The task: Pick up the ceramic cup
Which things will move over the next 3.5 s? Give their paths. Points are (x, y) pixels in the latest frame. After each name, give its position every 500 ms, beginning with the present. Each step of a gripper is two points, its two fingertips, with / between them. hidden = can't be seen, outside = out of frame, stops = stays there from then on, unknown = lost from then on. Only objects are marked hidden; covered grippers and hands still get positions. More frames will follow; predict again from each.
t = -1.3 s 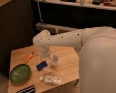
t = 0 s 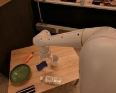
robot gripper: (41, 61)/(52, 60) (45, 60)/(56, 60) (50, 58)/(61, 60) (57, 56)/(67, 60) (57, 56)/(66, 60) (56, 57)/(65, 60) (55, 58)/(64, 61) (55, 59)/(61, 61)

